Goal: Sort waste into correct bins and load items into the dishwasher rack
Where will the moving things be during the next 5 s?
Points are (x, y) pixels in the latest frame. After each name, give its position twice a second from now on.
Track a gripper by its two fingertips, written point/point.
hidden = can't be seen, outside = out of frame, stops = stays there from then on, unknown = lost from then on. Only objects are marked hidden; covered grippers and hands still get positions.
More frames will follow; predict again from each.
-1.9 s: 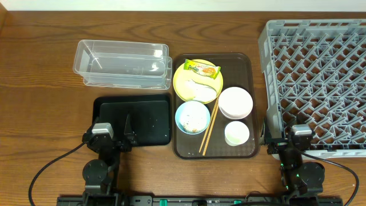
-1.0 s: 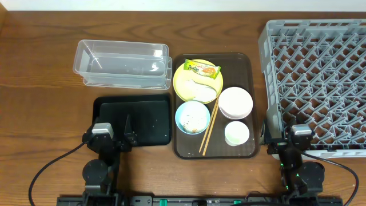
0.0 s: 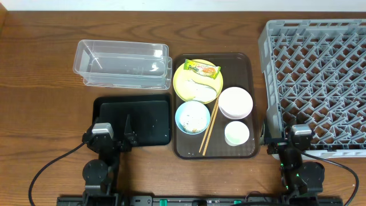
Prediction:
robot's left gripper: (99, 118)/(128, 116) (99, 118)/(128, 116) (99, 118)/(128, 116) (99, 118)/(128, 116) (99, 121)/(128, 118) (94, 111)/(126, 106) (122, 81)/(150, 78) (179, 72)/(205, 75) (190, 84)/(214, 88) (198, 90)/(208, 92) (200, 79)/(201, 79)
robot's right gripper: (264, 118)/(295, 116) (264, 118)/(295, 116) (264, 118)/(295, 116) (265, 118)/(295, 116) (272, 118)/(304, 117) (276, 112)/(311, 112) (275, 108)/(309, 108) stops

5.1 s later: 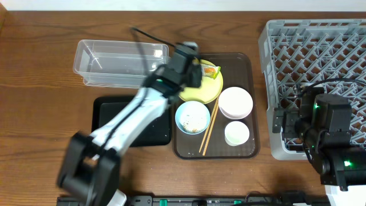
robot's left gripper: (193, 68)/(194, 68) (148, 51)/(152, 51) (160, 62)/(183, 60) (184, 55)/(205, 62) (194, 52)/(208, 70) (197, 57)/(209, 74) (198, 58)/(207, 75) (199, 57)/(207, 74) (200, 59)/(206, 74) (203, 64)/(205, 69) (202, 68)/(203, 69)

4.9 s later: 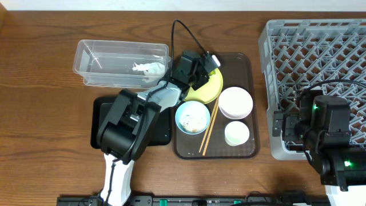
yellow-green snack wrapper: (202, 71) (200, 72) (172, 64) (144, 56) (139, 66) stops
robot's left gripper: (203, 67)/(204, 67) (202, 60)/(202, 61) (162, 40)/(163, 40) (124, 47)/(125, 47) (121, 58)/(130, 47) (162, 79)/(186, 76) (192, 107)/(210, 111) (198, 113)/(212, 116) (203, 118)/(216, 122) (205, 119)/(216, 122) (207, 120)/(213, 121)

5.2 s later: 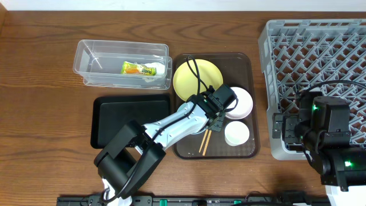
light blue bowl: (193, 117) (193, 116) (187, 115) (162, 105) (149, 106) (146, 107) (145, 106) (151, 104) (164, 101) (187, 112) (196, 118)
rice food scraps: hidden hidden hidden (162, 108) (143, 112) (137, 121) stops
robot's left gripper: (208, 120)/(213, 121) (209, 120)/(210, 121) (207, 120)/(207, 120) (177, 100)/(178, 100) (156, 100)/(157, 100) (144, 93)/(144, 92) (140, 91)/(140, 90) (139, 88)/(139, 87) (154, 89)/(154, 89) (206, 120)/(207, 120) (205, 121)/(214, 125)

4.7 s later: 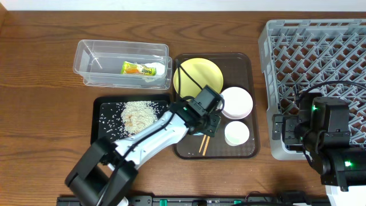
white cup: (237, 133) (237, 133) (233, 136) (229, 122) (225, 98) (237, 89) (259, 92) (281, 95) (294, 105) (305, 117) (309, 121)
robot's left gripper: (212, 124)/(213, 124) (210, 115)/(220, 120) (224, 128)/(232, 133) (221, 119)/(222, 119) (211, 78)/(212, 78) (219, 94)/(220, 94) (218, 95)/(221, 93) (170, 95)/(183, 93) (143, 87)/(160, 86) (142, 87)/(160, 87) (128, 104)/(147, 102)
robot's right gripper: (274, 118)/(308, 117) (274, 118)/(308, 118) (274, 118)/(308, 118) (275, 108)/(309, 109) (232, 115)/(250, 101) (226, 106)/(229, 84) (226, 103)/(230, 90) (269, 98)/(284, 96) (316, 115)/(334, 121) (301, 113)/(329, 124) (289, 85)/(313, 92)

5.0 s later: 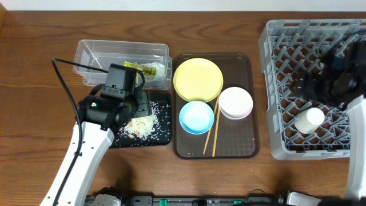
light blue bowl: (197, 117) (197, 117) (197, 117) (197, 117) (197, 117) (197, 117) (197, 117) (197, 117) (197, 117) (198, 121) (251, 57)
pale pink bowl: (236, 103) (236, 103) (236, 103) (258, 57) (273, 40) (282, 43) (292, 45) hidden (287, 60) (287, 60) hidden
robot's left gripper: (128, 104)/(147, 102) (124, 104)/(143, 101) (124, 105)/(143, 101) (124, 105)/(143, 101) (124, 104)/(144, 100) (124, 104)/(144, 100) (124, 103)/(144, 99) (122, 106)/(141, 102) stops
robot's right gripper: (289, 85)/(313, 92) (247, 90)/(261, 90) (247, 102)/(252, 102) (264, 79)/(264, 79) (323, 18)/(323, 18) (318, 35)/(318, 35) (303, 50)/(305, 50) (251, 70)/(264, 69) (211, 110)/(222, 108) (214, 119)/(214, 119) (262, 48)/(262, 48)

